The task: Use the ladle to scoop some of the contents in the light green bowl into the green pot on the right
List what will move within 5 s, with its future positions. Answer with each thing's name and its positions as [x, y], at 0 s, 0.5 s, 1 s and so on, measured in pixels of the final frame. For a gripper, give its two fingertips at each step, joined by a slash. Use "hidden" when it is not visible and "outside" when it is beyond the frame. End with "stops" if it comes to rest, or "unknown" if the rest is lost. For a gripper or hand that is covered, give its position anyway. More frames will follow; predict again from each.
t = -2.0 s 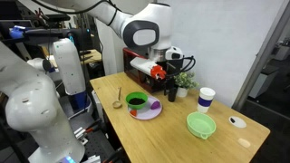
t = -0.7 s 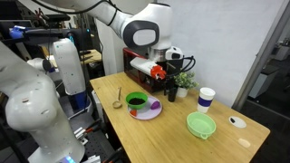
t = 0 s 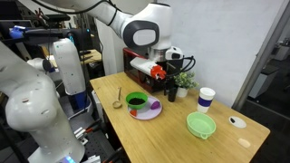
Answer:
gripper: [166, 94]/[153, 87] [166, 94]/[153, 87] [163, 92]/[150, 85] [140, 79]/[128, 73] [119, 72]/[106, 69] [105, 74]/[91, 73] [103, 80]/[90, 81] [114, 87]/[102, 88] [124, 89]/[113, 91] stops

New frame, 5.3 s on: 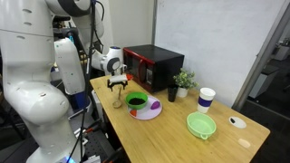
wooden ladle: [118, 99] [118, 99] [118, 99] [118, 99] [118, 99] [118, 99] [118, 99] [118, 98] [119, 97] [121, 95] [124, 91]
gripper: [124, 89]/[113, 91] [122, 91]/[111, 93] [123, 92]/[112, 95] [123, 92]/[112, 95] [121, 94]/[111, 96] [122, 96]/[113, 99] [118, 97]/[115, 98] [118, 96]/[115, 97] [119, 95]/[117, 96] [120, 92]/[118, 93] [124, 87]/[122, 88]

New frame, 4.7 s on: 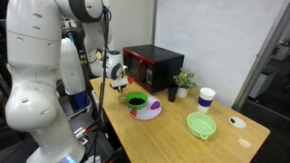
wooden ladle: [121, 94] [126, 90] [127, 87] [130, 84] [135, 83] [138, 84] [138, 88] [137, 92] hidden hidden hidden
gripper: [121, 91]/[119, 91] [125, 86]/[123, 87] [125, 82]/[123, 82] [128, 78]/[126, 78] [134, 78]/[132, 78] [138, 78]/[135, 78] [137, 80]/[135, 80] [136, 79]/[133, 80] [135, 80]/[132, 80] [135, 85]/[133, 85] [135, 86]/[133, 86]

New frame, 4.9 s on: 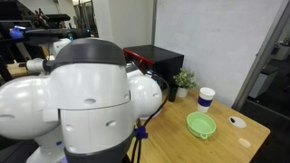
wooden ladle: hidden hidden [135, 84] hidden hidden hidden hidden hidden hidden [138, 95] [138, 95]

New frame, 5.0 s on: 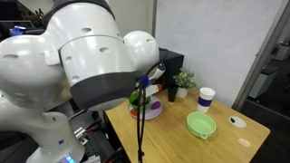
wooden ladle: [138, 95] [137, 94] [132, 91] [129, 91] [127, 92] [128, 95] [132, 99] [135, 100] [138, 99] stops
gripper: [136, 89]/[134, 90] [134, 89]/[132, 90] [130, 88]/[128, 90] [128, 88]/[126, 89] [126, 91]/[124, 91] [129, 94]/[126, 95] [134, 97]/[131, 97] [137, 98]/[134, 98] [139, 97]/[136, 97] stops

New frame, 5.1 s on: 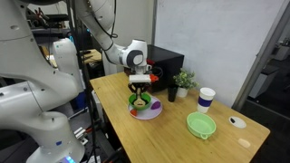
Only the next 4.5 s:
wooden ladle: [139, 99] [150, 100] [163, 106] [174, 112] [184, 117] [192, 117] [199, 114] [205, 116] [208, 116] [211, 117]
gripper: [141, 97]/[138, 97] [152, 98]/[149, 98] [167, 102]/[163, 102] [180, 110]/[176, 110] [192, 116]/[188, 115] [200, 115]/[196, 114] [207, 111]/[203, 110] [213, 117]/[209, 116] [213, 117]/[210, 116] [215, 119]/[212, 118]

